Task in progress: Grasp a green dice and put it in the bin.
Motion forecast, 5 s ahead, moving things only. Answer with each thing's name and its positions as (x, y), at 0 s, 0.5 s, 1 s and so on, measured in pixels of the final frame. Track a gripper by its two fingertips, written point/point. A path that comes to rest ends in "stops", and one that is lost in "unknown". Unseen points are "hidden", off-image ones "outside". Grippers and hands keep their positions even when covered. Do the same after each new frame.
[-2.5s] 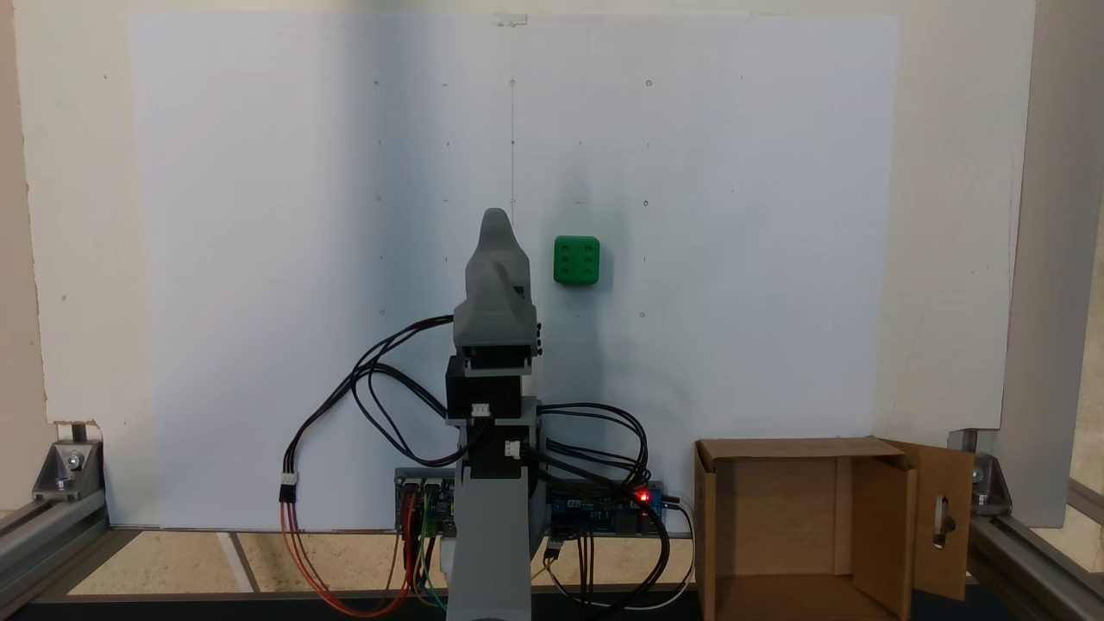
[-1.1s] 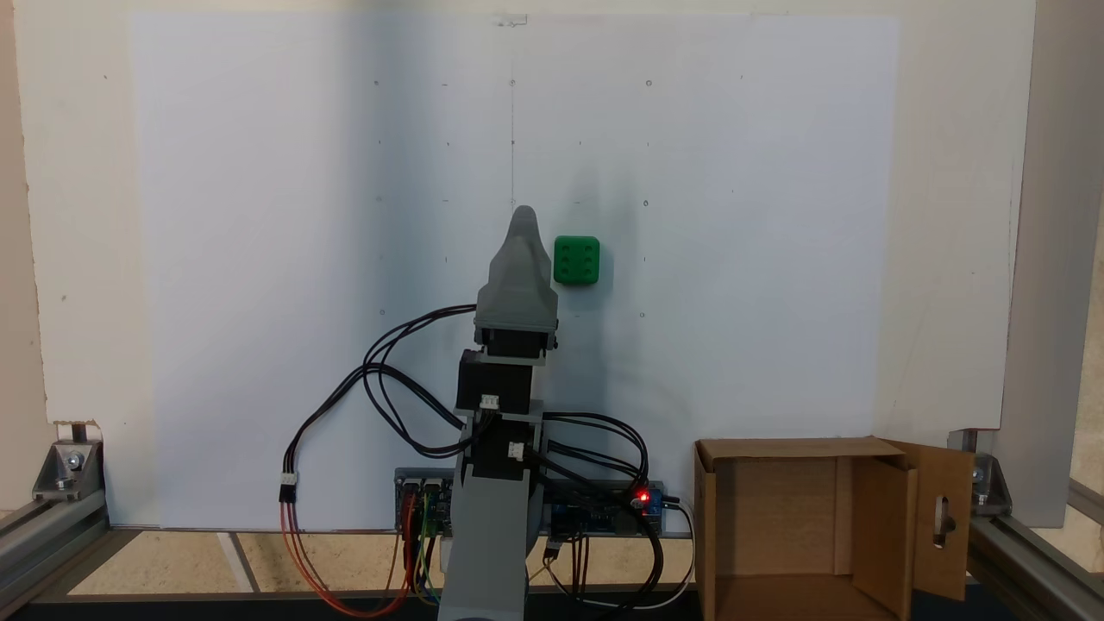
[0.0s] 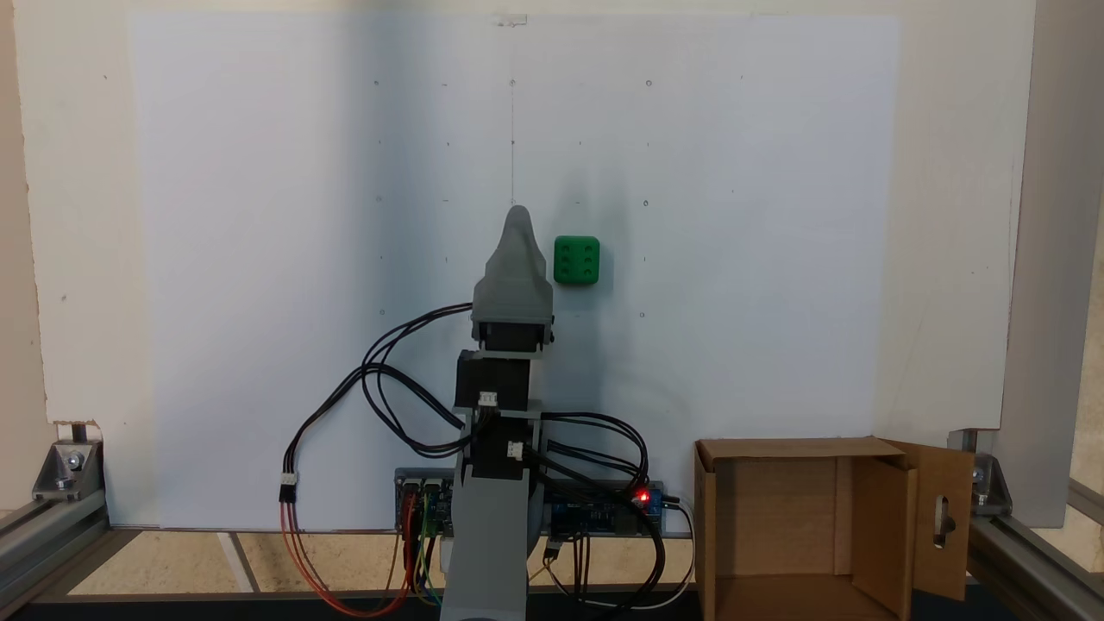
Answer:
grey robot gripper: (519, 209)/(518, 214) (530, 237)/(527, 262) (541, 266)/(536, 310) (552, 295)/(545, 359) (564, 253)/(558, 322) (574, 216)/(571, 290) (573, 220)/(570, 293) (577, 217)/(572, 291) (582, 213)/(575, 289) stops

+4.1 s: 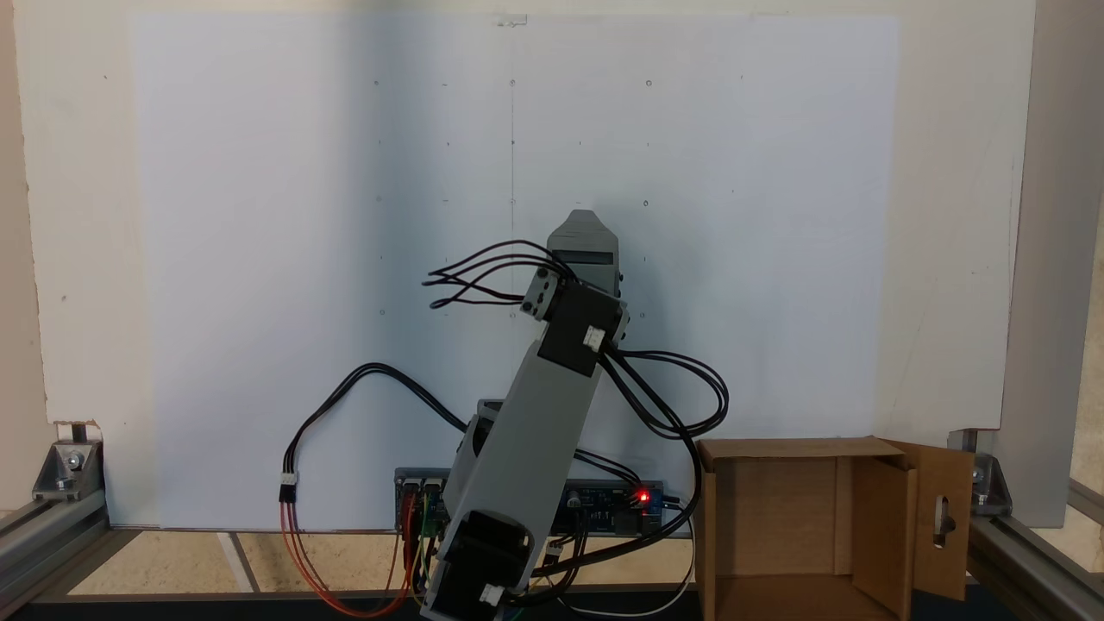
grey robot gripper: (583, 212)/(576, 288) (584, 209)/(577, 287) (585, 206)/(578, 286) (588, 211)/(579, 285) (585, 227)/(578, 286) (604, 239)/(593, 293) (676, 326)/(651, 368) (761, 431)/(719, 459) (804, 491)/(752, 506) (682, 364)/(651, 378) (561, 238)/(549, 249)

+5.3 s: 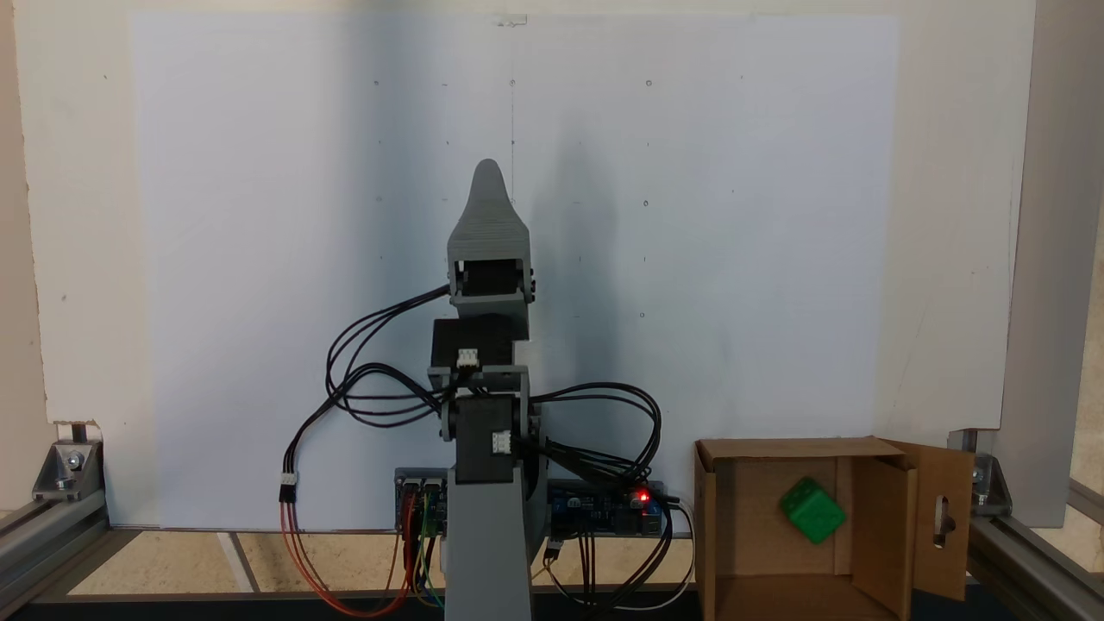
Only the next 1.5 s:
grey robot gripper: (488, 162)/(488, 173) (500, 187)/(500, 188) (512, 212)/(512, 204) (512, 255)/(511, 210)

